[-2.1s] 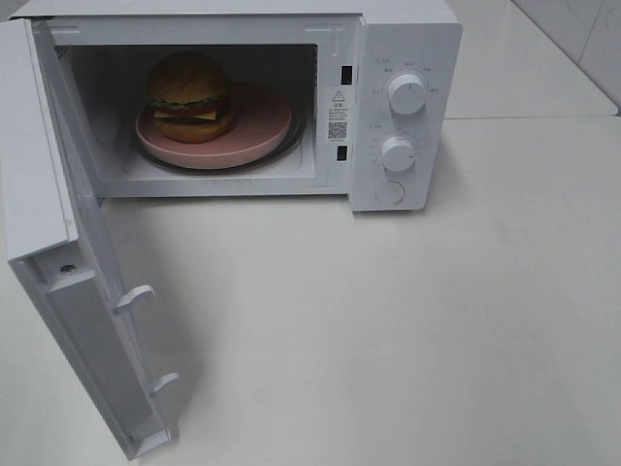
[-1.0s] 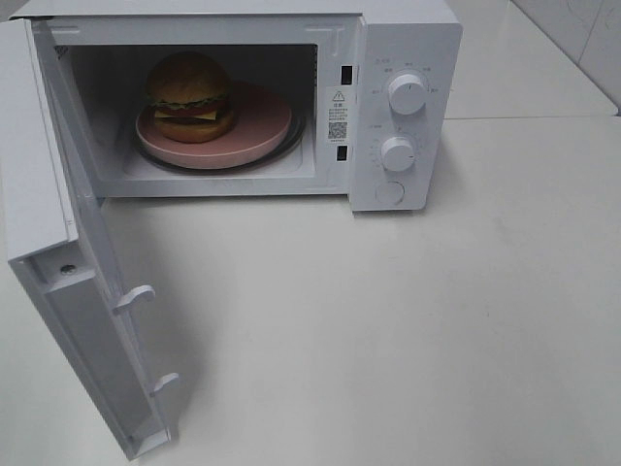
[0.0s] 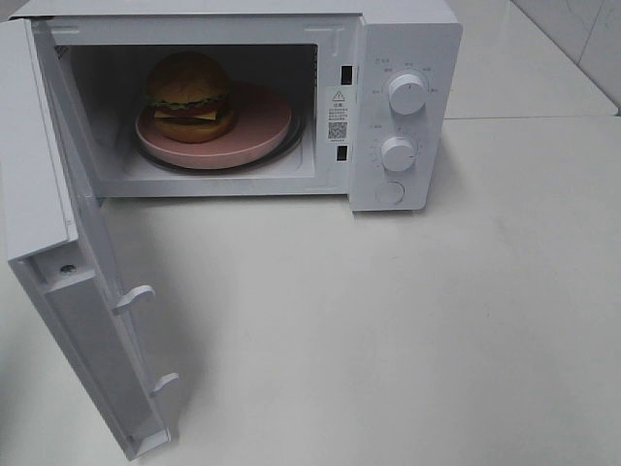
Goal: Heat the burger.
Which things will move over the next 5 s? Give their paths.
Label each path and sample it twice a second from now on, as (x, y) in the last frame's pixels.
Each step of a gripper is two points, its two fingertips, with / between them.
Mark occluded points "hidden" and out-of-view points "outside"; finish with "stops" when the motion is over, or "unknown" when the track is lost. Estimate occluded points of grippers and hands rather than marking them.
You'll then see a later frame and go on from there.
white microwave door: (70, 228) (70, 228) (70, 228) (74, 227) (103, 212) (161, 178) (181, 157) (191, 141) (199, 127) (199, 125) (198, 121)
left gripper: outside outside outside outside (31, 156)/(37, 164) (85, 146)/(91, 155) (125, 131)/(131, 139) (161, 113)/(166, 122) (201, 97)/(207, 106) (245, 86)/(251, 93) (277, 74)/(282, 81)

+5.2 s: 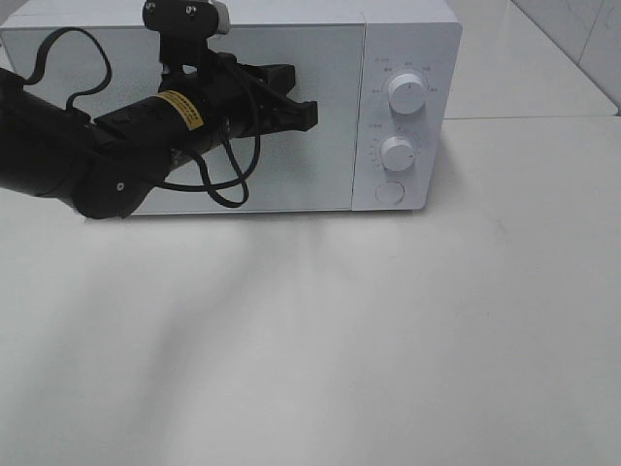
left gripper: (289, 69)/(294, 77) (299, 103)/(305, 110) (280, 217)/(285, 218) (194, 332)/(202, 325) (129, 357)/(142, 349) outside outside outside outside outside outside

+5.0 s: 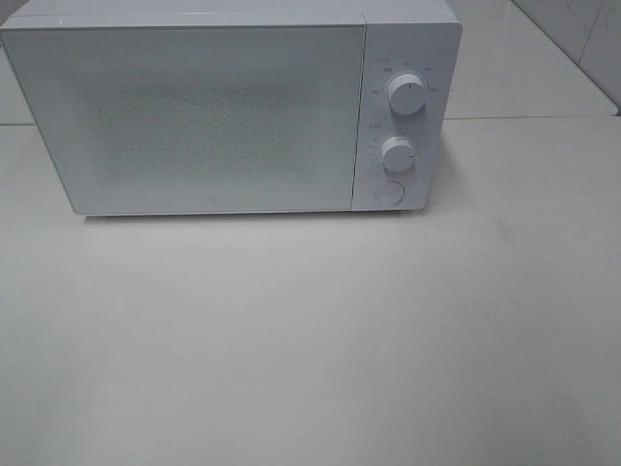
right gripper: outside outside outside outside outside outside outside outside outside (531, 119)/(609, 126) (465, 134)/(550, 137)

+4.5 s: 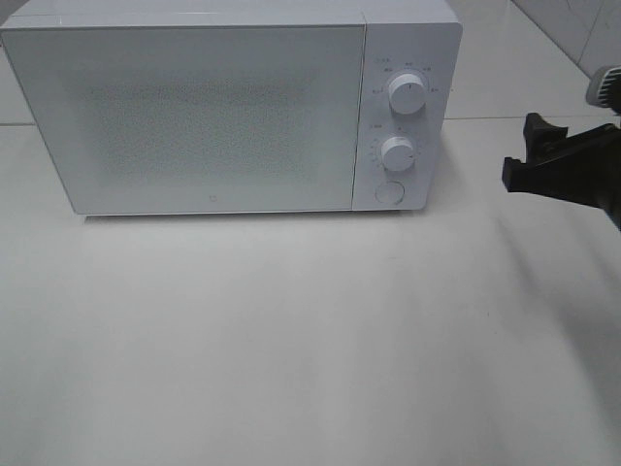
right gripper: (531, 119)/(609, 126) (465, 134)/(550, 137) (408, 145)/(497, 145) (368, 152)/(454, 147) (349, 155)/(435, 150) (352, 154)/(436, 150) (357, 149)/(438, 146) (368, 149)/(428, 148) (379, 151)/(415, 151) (380, 148)/(414, 156) (388, 140)/(406, 167)

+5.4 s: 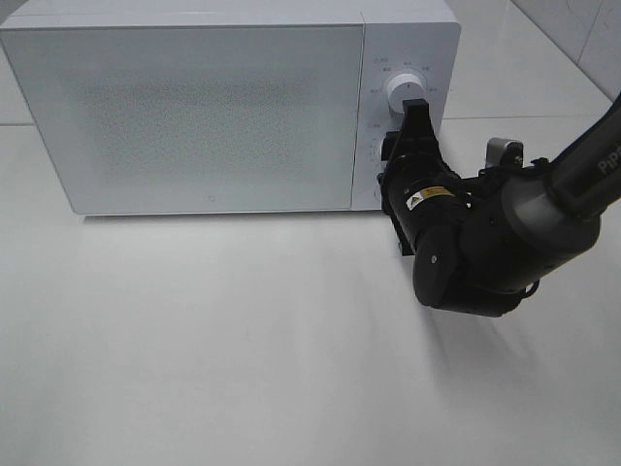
right gripper: (396, 137)/(398, 171) (400, 137)/(393, 171) (400, 137)/(393, 171) (401, 137)/(392, 171) (393, 132)/(385, 173) (356, 114)/(352, 181) (327, 132)/(339, 180) (307, 183)/(328, 159) (350, 242)/(361, 229) (397, 268)/(403, 260) (499, 250)/(504, 242)

